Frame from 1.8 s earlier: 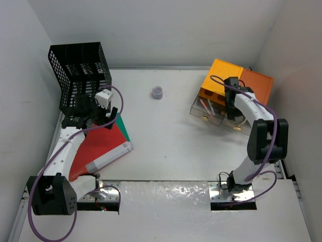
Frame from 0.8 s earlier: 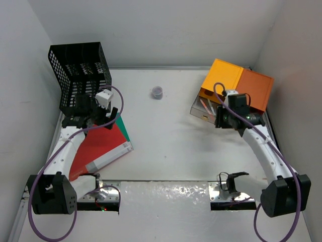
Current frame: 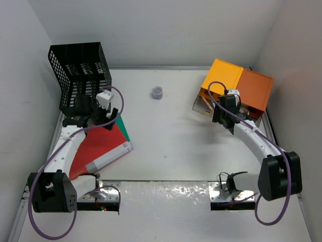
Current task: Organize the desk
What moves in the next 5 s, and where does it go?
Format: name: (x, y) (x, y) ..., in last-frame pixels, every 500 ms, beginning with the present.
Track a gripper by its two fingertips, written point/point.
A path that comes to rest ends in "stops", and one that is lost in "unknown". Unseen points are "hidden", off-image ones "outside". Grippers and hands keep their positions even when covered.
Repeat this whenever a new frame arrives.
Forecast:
small clear drawer of the yellow box: (210, 104) (215, 93) (217, 89) stops
small clear drawer of the orange box: (245, 115) (247, 105) (249, 101) stops
wide clear drawer: hidden (230, 103) (230, 102) (230, 102) (230, 103) (230, 103) (230, 103) (227, 109) (222, 121) stops
robot's left gripper: (99, 114)/(115, 122) (97, 115)/(114, 122) (96, 115)/(113, 123) (96, 115)/(113, 123) (97, 115)/(113, 123) (96, 115)/(113, 123) (96, 116)/(113, 123) (96, 115)/(113, 123) (96, 116)/(112, 123) (102, 106)/(117, 115) (147, 79)/(158, 88)
robot's right gripper: (218, 117)/(229, 119) (224, 104)/(235, 106) (226, 100)/(236, 103) (218, 109)/(231, 113) (219, 113)/(230, 117) (221, 110)/(230, 112) (223, 112)/(229, 114) (219, 118)/(225, 120) (212, 133)/(218, 134) (198, 132)/(215, 134) (197, 129)/(215, 129)

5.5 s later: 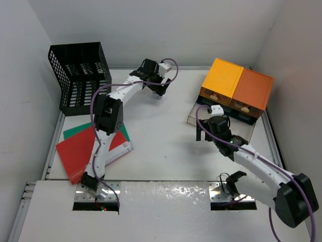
small clear jar of paper clips: (157, 93) hidden hidden (153, 111) (156, 131) (163, 140) (164, 138) (164, 138) hidden hidden hidden
robot's left gripper: (153, 84)/(165, 93) (154, 90)/(163, 98) (155, 97)/(161, 103) (151, 108)/(154, 119) (158, 127)/(157, 138) (163, 133)/(162, 145) (164, 133)/(163, 144) (163, 129)/(163, 141) (164, 127)/(164, 139) (163, 125)/(163, 137) (160, 129)/(160, 140)
robot's right gripper: (197, 132)/(215, 130) (197, 132)/(215, 130) (196, 129)/(214, 125) (178, 125)/(192, 116) (168, 137)/(172, 120) (165, 143)/(166, 128) (163, 142)/(163, 134) (164, 139)/(165, 131) (165, 137)/(166, 129) (164, 136)/(166, 127) (166, 136)/(173, 122)

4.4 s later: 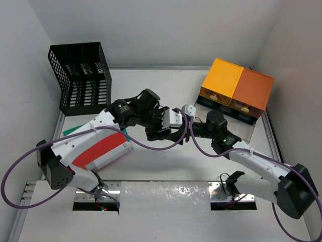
small clear jar of paper clips: hidden hidden hidden hidden hidden hidden (184, 110) (204, 110) (205, 115) (204, 117) (207, 117)
robot's left gripper: (163, 126)/(164, 137) (161, 128)/(161, 140) (158, 128)/(159, 140) (159, 126)/(160, 137) (157, 126)/(159, 137) (155, 121)/(159, 140) (147, 112)/(155, 133) (122, 109)/(135, 125) (120, 113)/(132, 128) (122, 115)/(134, 130) (122, 115)/(133, 130)
robot's right gripper: (164, 136)/(166, 127) (164, 139)/(168, 125) (168, 126)/(176, 121) (162, 125)/(169, 125) (159, 128)/(162, 129) (158, 128)/(162, 129) (174, 116)/(178, 118) (207, 109)/(211, 113) (207, 113)/(212, 118) (205, 116)/(210, 121) (208, 115)/(214, 122)

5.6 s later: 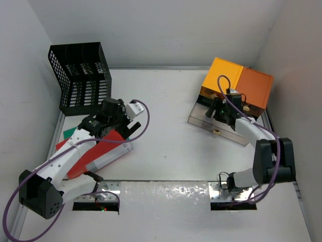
wide clear drawer: (222, 122) (222, 122) (223, 118) (229, 104) (230, 99) stops
red folder: (92, 149) (92, 149) (92, 149) (92, 149) (92, 149) (92, 148) (90, 146) (93, 142) (97, 139) stops
robot's left gripper: (121, 115)/(133, 130) (121, 114)/(132, 129) (114, 121)/(126, 135) (110, 121)/(123, 134) (113, 134)/(122, 149) (115, 147)/(121, 164) (114, 149)/(116, 153) (114, 142)/(115, 144) (114, 137)/(116, 139) (114, 139)/(115, 141) (106, 139)/(114, 152)
robot's right gripper: (207, 114)/(219, 118) (210, 124)/(211, 124) (215, 130)/(216, 130) (224, 114)/(224, 114) (223, 108)/(223, 108) (219, 103)/(220, 103) (207, 110)/(207, 110) (198, 115)/(199, 115) (147, 109)/(155, 111) (116, 123)/(122, 129) (121, 133)/(121, 133)

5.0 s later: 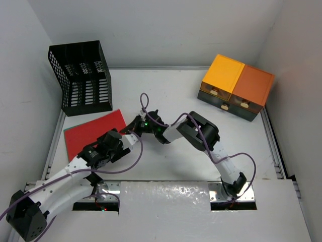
red folder: (97, 138) (104, 132) (103, 131) (111, 118) (116, 104) (102, 76) (66, 53) (49, 56) (52, 60) (54, 60) (56, 61)
robot's left gripper: (107, 138)/(115, 151) (105, 143)/(106, 144) (105, 131)/(107, 133) (112, 122)/(114, 124) (112, 112)/(114, 113) (100, 81)/(103, 82) (61, 60)/(64, 60) (46, 62)/(49, 62) (45, 62)/(48, 62) (50, 69)/(53, 69) (51, 68)/(54, 68)
robot's right gripper: (120, 132)/(120, 132) (124, 130)/(124, 130) (123, 120)/(126, 131) (141, 113)/(146, 118) (155, 111)/(168, 111) (163, 114)/(179, 112) (168, 112)/(183, 110) (171, 112)/(187, 110) (173, 110)/(190, 108) (178, 108)/(196, 107) (181, 106)/(199, 105)

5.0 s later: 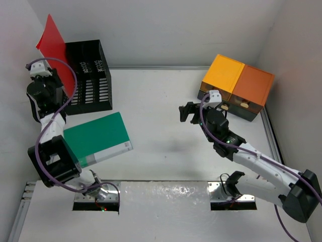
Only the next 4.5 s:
red folder: (56, 61) (56, 58) (60, 62) (64, 65) (68, 65) (71, 62) (72, 62) (73, 63) (73, 62) (73, 55)
black mesh file rack: (82, 76) (82, 74) (82, 73) (84, 71) (87, 70) (92, 69) (92, 69) (92, 69) (92, 68) (94, 64)
robot's left gripper: (52, 69)/(54, 68) (51, 63)/(53, 62) (58, 66)/(60, 66) (63, 65)/(65, 66) (68, 67)/(70, 67) (66, 62)/(68, 62) (69, 62)/(71, 63) (75, 65)/(76, 66) (70, 61)/(72, 61) (67, 54)/(69, 55)
robot's right gripper: (180, 106)/(199, 105) (186, 105)/(205, 104) (188, 106)/(207, 105) (187, 107)/(206, 106) (191, 107)/(211, 105) (195, 107)/(215, 106) (200, 108)/(220, 107) (203, 109)/(223, 109) stops

